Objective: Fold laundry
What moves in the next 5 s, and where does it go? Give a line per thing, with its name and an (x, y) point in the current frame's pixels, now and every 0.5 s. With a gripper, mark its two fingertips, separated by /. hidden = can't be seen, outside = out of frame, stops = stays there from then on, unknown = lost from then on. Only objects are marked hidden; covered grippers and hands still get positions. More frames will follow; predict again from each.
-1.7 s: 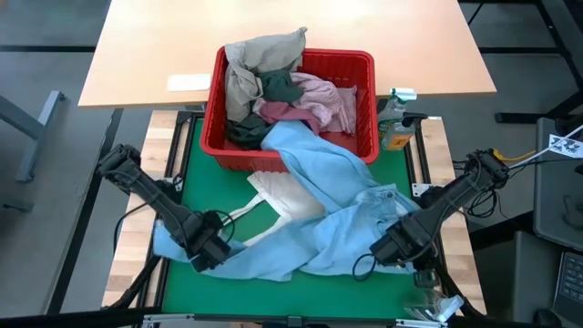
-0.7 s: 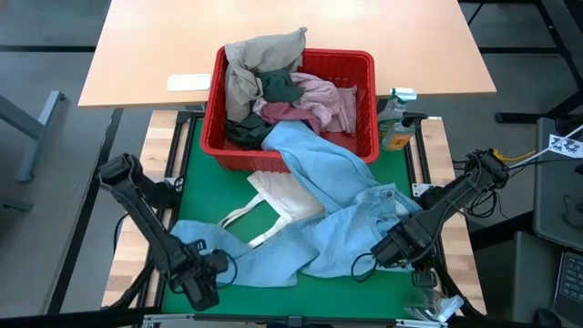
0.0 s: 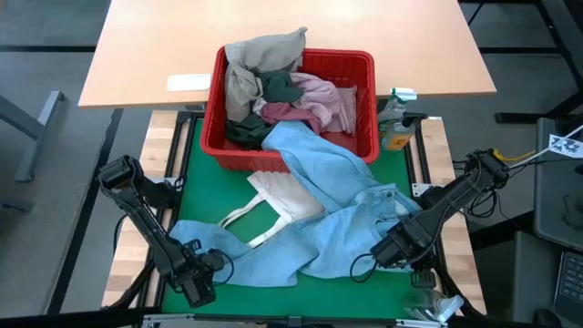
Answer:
robot's left gripper: (206, 271)/(208, 280) (205, 282)/(205, 283) (208, 286)/(208, 286) (214, 246)/(214, 246) (201, 221)/(201, 222) (207, 217)/(207, 217) (205, 215)/(210, 219) (202, 213)/(208, 218) (272, 222)/(276, 228) (268, 223)/(271, 229) (260, 225)/(264, 230)
robot's right gripper: (429, 268)/(428, 267) (427, 266)/(426, 265) (427, 266)/(427, 265) (433, 266)/(433, 265) (441, 267)/(441, 266) (438, 273)/(438, 272) (438, 274)/(438, 270) (441, 270)/(441, 260) (441, 270)/(441, 259) (433, 268)/(432, 258) (417, 246)/(419, 236)

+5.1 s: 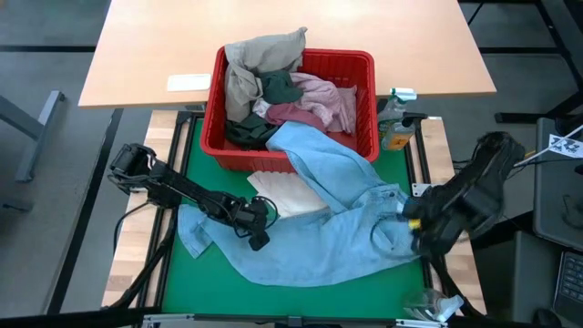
robot's left gripper: (260, 225)/(264, 230) (261, 225)/(264, 230) (261, 225)/(264, 230) (261, 225)/(264, 230) (261, 225)/(264, 231) (263, 225)/(266, 231) (263, 225)/(266, 230) (269, 240)/(271, 246) (272, 240)/(274, 246) (267, 239)/(269, 245) (265, 239)/(267, 245)
robot's right gripper: (410, 234)/(413, 225) (409, 228)/(414, 223) (415, 232)/(422, 227) (417, 234)/(424, 229) (417, 236)/(424, 232) (409, 243)/(415, 239) (410, 241)/(416, 237) (409, 243)/(416, 238) (408, 253)/(408, 252) (424, 279)/(424, 279) (429, 283)/(429, 283)

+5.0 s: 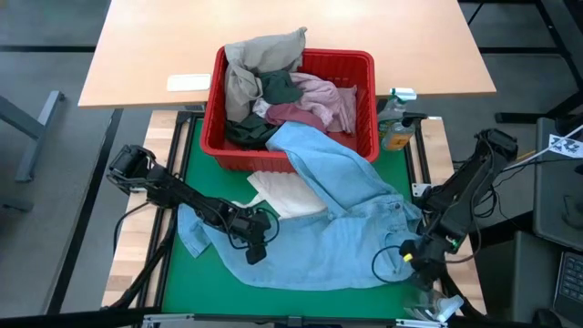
robot's left gripper: (265, 239)/(267, 245) (266, 237)/(268, 243) (266, 237)/(268, 243) (266, 236)/(268, 242) (266, 236)/(268, 242) (267, 233)/(269, 240) (268, 234)/(270, 240) (268, 234)/(270, 240) (254, 238)/(255, 244) (223, 255)/(225, 261) (201, 257)/(204, 263)
robot's right gripper: (429, 283)/(429, 283) (399, 250)/(399, 250) (412, 273)/(412, 272) (426, 284)/(427, 284) (429, 268)/(429, 268) (416, 242)/(416, 242) (400, 230)/(400, 230) (418, 217)/(418, 216) (400, 214)/(400, 214) (366, 221)/(366, 220) (357, 227)/(357, 226)

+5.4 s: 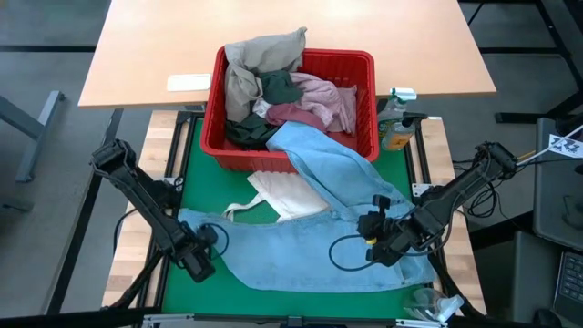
light blue jeans: (321, 228) (321, 228) (321, 228) (321, 228) (319, 228) (317, 231) (319, 232) (327, 231) (333, 228) stops
robot's left gripper: (195, 250)/(201, 261) (199, 247)/(206, 258) (197, 246)/(201, 253) (175, 243)/(175, 244) (156, 256)/(156, 256) (148, 273)/(148, 273) (196, 285)/(197, 286) (245, 277)/(245, 277) (286, 260)/(287, 260) (301, 225)/(301, 225) (302, 220)/(303, 220)
robot's right gripper: (357, 230)/(358, 223) (357, 231)/(358, 222) (357, 231)/(358, 223) (357, 231)/(358, 223) (357, 231)/(358, 222) (357, 230)/(358, 222) (361, 226)/(362, 218) (362, 226)/(363, 218) (356, 229)/(357, 221) (327, 239)/(327, 231) (315, 243)/(314, 235)

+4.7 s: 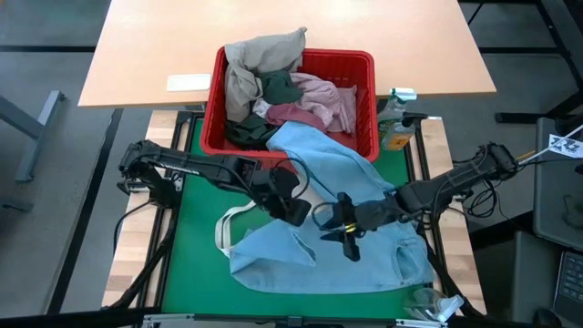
robot's left gripper: (302, 221)/(302, 222) (302, 220)/(303, 220) (303, 218)/(303, 219) (302, 219)/(303, 220) (302, 219)/(303, 220) (309, 211)/(309, 211) (309, 213)/(309, 213) (279, 227)/(280, 234) (242, 244)/(245, 253) (237, 246)/(240, 254) (239, 247)/(241, 251)
robot's right gripper: (321, 240)/(320, 232) (314, 246)/(313, 234) (308, 252)/(308, 235) (308, 247)/(308, 230) (306, 243)/(307, 225) (302, 237)/(305, 220) (303, 226)/(306, 215) (304, 230)/(304, 229) stops

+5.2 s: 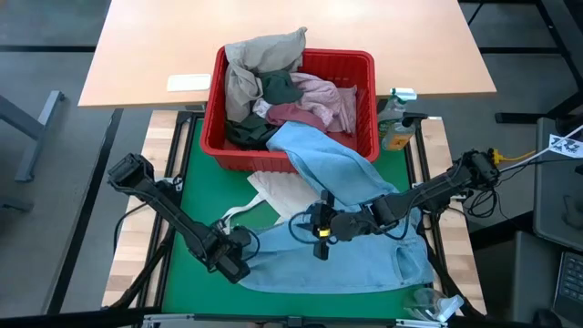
robot's left gripper: (236, 252)/(236, 252) (217, 264)/(218, 265) (210, 275)/(210, 275) (189, 283)/(190, 284) (204, 285)/(211, 289) (202, 291)/(208, 297) (238, 252)/(244, 259) (248, 240)/(251, 248) stops
robot's right gripper: (297, 224)/(297, 223) (275, 207)/(275, 206) (246, 196)/(246, 195) (232, 208)/(231, 207) (242, 219)/(242, 218) (264, 240)/(264, 239) (302, 252)/(302, 251) stops

